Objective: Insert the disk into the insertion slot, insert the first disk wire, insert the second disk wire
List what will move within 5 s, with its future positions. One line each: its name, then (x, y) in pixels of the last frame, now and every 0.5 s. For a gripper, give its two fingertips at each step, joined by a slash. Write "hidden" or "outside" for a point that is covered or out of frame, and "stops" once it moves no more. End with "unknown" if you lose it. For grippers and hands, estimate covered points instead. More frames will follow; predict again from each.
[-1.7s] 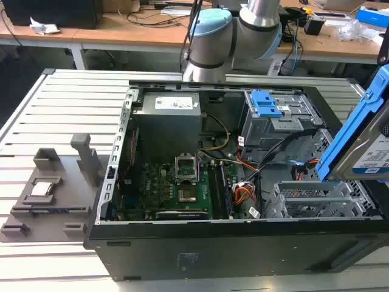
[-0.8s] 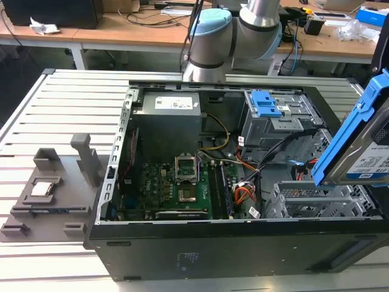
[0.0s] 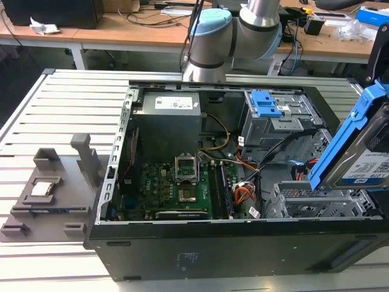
hard disk in blue caddy: (374, 144) (371, 147) (369, 150) (367, 153) (364, 156) (358, 158) (349, 159) (343, 159) (338, 159) (333, 158) (331, 160)
gripper: (365, 128)/(378, 145) (361, 132)/(374, 149) (359, 135)/(372, 152) (357, 138)/(370, 154) (355, 141)/(367, 158) (349, 142)/(360, 159) (341, 142)/(352, 158) (333, 144)/(343, 160) (327, 143)/(336, 159) (324, 143)/(333, 158) (322, 142)/(330, 157)

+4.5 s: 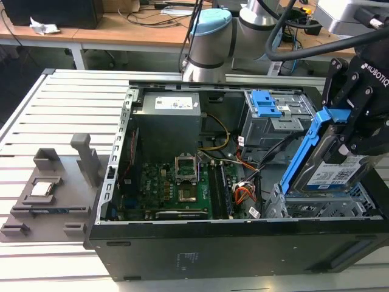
hard disk in blue caddy: (333, 158) (331, 160) (329, 162) (327, 165) (325, 167) (323, 169) (321, 170) (318, 176) (313, 186) (308, 197) (303, 207)
gripper: (324, 143)/(333, 158) (322, 142)/(330, 157) (320, 146)/(328, 160) (318, 149)/(326, 163) (316, 151)/(324, 166) (315, 153)/(323, 168) (314, 155)/(321, 170) (312, 158)/(320, 172) stops

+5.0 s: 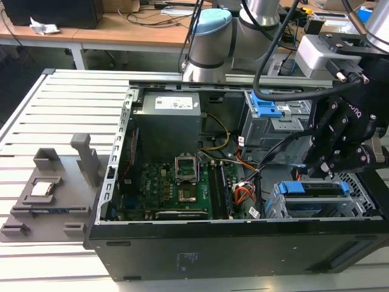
gripper: (311, 158)/(320, 175) (315, 166)/(315, 167) (315, 166)/(315, 167) (315, 166)/(315, 167) (318, 166)/(318, 167) (324, 167)/(324, 167) (328, 167)/(328, 167) (329, 169)/(329, 169) (330, 172)/(330, 172) stops

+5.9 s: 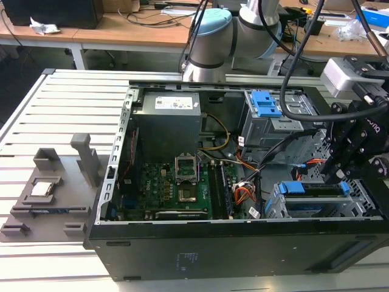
gripper: (330, 172)/(332, 176) (327, 167)/(335, 181) (327, 168)/(336, 181) (326, 168)/(338, 182) (326, 168)/(338, 182) (326, 164)/(338, 177) (327, 158)/(338, 171) (328, 152)/(339, 164) (331, 151)/(343, 163) (333, 155)/(345, 166) (333, 155)/(345, 166)

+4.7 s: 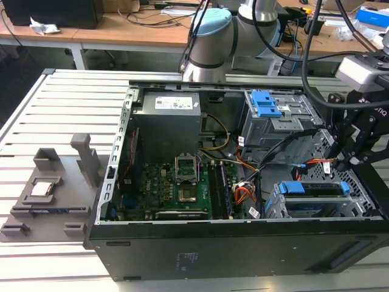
red and orange disk power cable: (316, 162) (316, 162) (316, 162) (316, 162) (314, 163) (313, 164) (314, 168) (315, 170) stops
gripper: (333, 155)/(345, 166) (335, 157)/(343, 165) (337, 159)/(341, 162) (337, 159)/(341, 162) (331, 160)/(334, 163) (331, 165)/(335, 168) (333, 171)/(337, 175) (335, 177)/(339, 180) stops

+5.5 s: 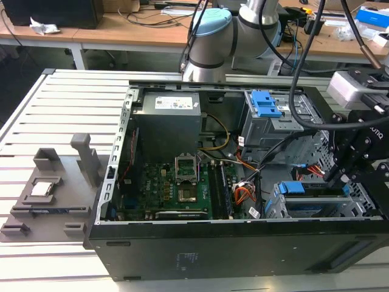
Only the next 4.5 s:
gripper: (334, 179)/(337, 183) (333, 178)/(335, 182) (329, 176)/(332, 180) stops

